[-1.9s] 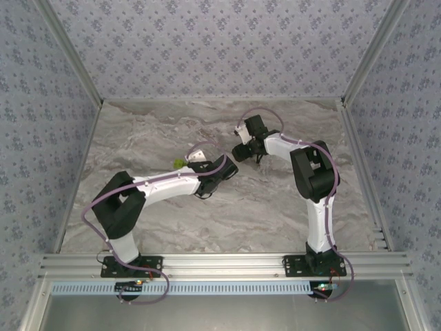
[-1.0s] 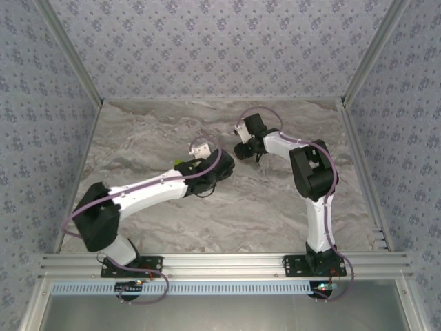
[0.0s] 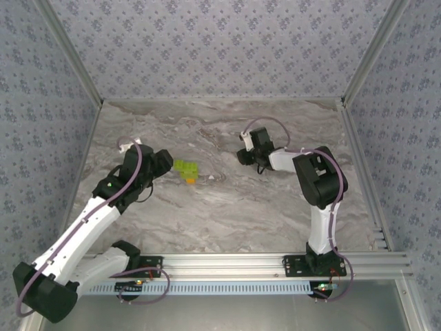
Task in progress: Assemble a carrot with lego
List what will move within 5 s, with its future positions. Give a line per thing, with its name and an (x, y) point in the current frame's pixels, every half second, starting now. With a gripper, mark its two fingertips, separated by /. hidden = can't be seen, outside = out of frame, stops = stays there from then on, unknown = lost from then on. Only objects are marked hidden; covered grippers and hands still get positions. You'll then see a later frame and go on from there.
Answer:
small green lego piece: hidden (244, 153) (240, 160) (235, 167) stops
robot's left gripper: (150, 165)/(166, 156) (146, 168)/(161, 159) (147, 167)/(163, 160) (160, 164)/(174, 168) (172, 168)/(185, 176) (181, 159)/(193, 169) (177, 158)/(190, 168) (174, 156)/(190, 168) (179, 162)/(194, 175) stops
robot's right gripper: (240, 156)/(248, 153) (241, 156)/(248, 153) (240, 160)/(245, 157) (233, 171)/(237, 167) (234, 175)/(238, 171) stops

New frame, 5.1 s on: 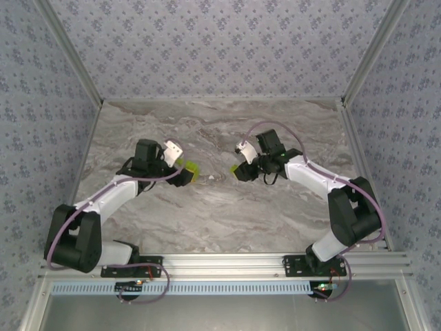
green and orange lego assembly: (189, 170) (189, 170) (189, 170) (190, 170) (190, 169) (190, 169) (190, 168) (190, 168) (191, 168) (192, 168) (198, 175)
robot's left gripper: (177, 159)/(192, 172) (175, 165)/(191, 179) (172, 164)/(189, 177) (176, 158)/(192, 171) (181, 159)/(196, 172) (183, 160)/(195, 171) (184, 161)/(196, 172) (188, 162)/(198, 172) (190, 164)/(198, 173) (191, 166)/(197, 173) (192, 169)/(197, 174)

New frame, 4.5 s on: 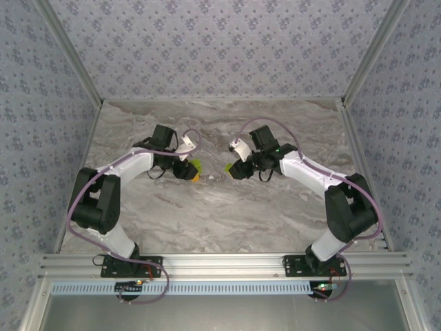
green and orange lego assembly: (192, 168) (198, 175) (205, 181) (210, 188) (212, 195) (214, 197) (216, 200) (216, 203) (216, 203) stops
small green lego piece: (229, 168) (230, 164) (230, 160) (228, 163) (223, 177) (220, 177) (222, 178) (223, 180) (222, 184) (221, 186) (220, 187)
robot's left gripper: (191, 166)/(197, 173) (192, 169)/(197, 174) (197, 174)/(201, 178) (211, 188)/(212, 192) (212, 192)/(212, 196) (213, 193)/(213, 198) (215, 197)/(214, 201) (216, 200)/(215, 204) (216, 199)/(216, 203) (215, 201)/(215, 204) (213, 202)/(213, 206)
robot's right gripper: (229, 172)/(233, 168) (229, 172)/(233, 168) (230, 173)/(234, 169) (231, 159)/(233, 154) (224, 181)/(225, 176) (221, 179)/(221, 175) (225, 182)/(225, 178) (225, 184)/(225, 180) (224, 186)/(224, 183) (224, 188)/(224, 185) (223, 190)/(223, 187)

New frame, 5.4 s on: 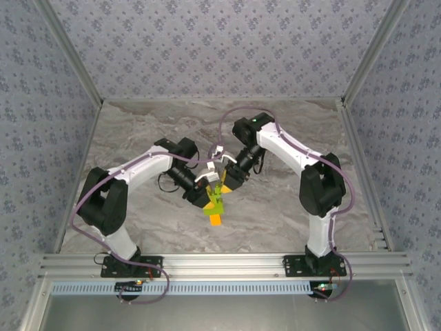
small green lego piece: (220, 189) (224, 183) (229, 178) (244, 164) hidden (251, 177) (250, 177) (248, 173) (242, 165) (234, 172) (231, 180)
robot's right gripper: (222, 192)/(222, 189) (224, 195)/(223, 191) (226, 189)/(226, 186) (244, 169)/(248, 165) (252, 185)/(258, 183) (250, 179)/(256, 178) (244, 180)/(258, 177) (249, 174)/(255, 174) (240, 172)/(246, 169) (230, 185)/(232, 181) (224, 184)/(225, 180)

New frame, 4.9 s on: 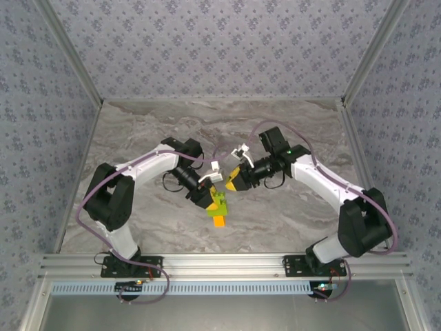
small green lego piece: (232, 179) (226, 185) (224, 188) (225, 189) (225, 190) (225, 189) (225, 189) (223, 189) stops
robot's right gripper: (227, 186)/(228, 182) (221, 189)/(221, 186) (221, 194)/(220, 190) (222, 194)/(222, 191) (222, 194)/(222, 191) (222, 194)/(222, 190) (222, 194)/(222, 190) (221, 195)/(221, 191) stops

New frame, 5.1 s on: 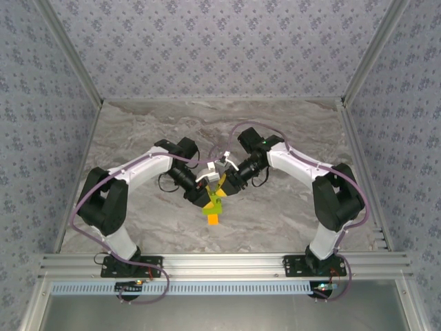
green and orange lego assembly: (212, 207) (213, 204) (214, 197) (210, 187) (214, 188) (217, 192) (218, 195) (221, 198) stops
small green lego piece: (220, 188) (220, 186) (220, 180) (216, 174) (220, 174) (222, 176) (223, 178) (224, 181) stops
robot's left gripper: (212, 201)/(212, 206) (212, 201)/(213, 205) (214, 192)/(214, 196) (208, 183)/(210, 189) (214, 181)/(216, 186) (216, 186)/(217, 190) (216, 186)/(218, 191) (216, 186)/(219, 192) (213, 177)/(219, 188) (171, 150)/(188, 160) (126, 154)/(150, 154)
robot's right gripper: (218, 195)/(218, 191) (218, 195)/(218, 190) (227, 200)/(231, 190) (244, 171)/(257, 160) (243, 171)/(257, 162) (242, 172)/(255, 164) (242, 174)/(254, 165) (241, 176)/(253, 167) (241, 177)/(253, 168) (260, 158)/(280, 151) (297, 162)/(321, 165)

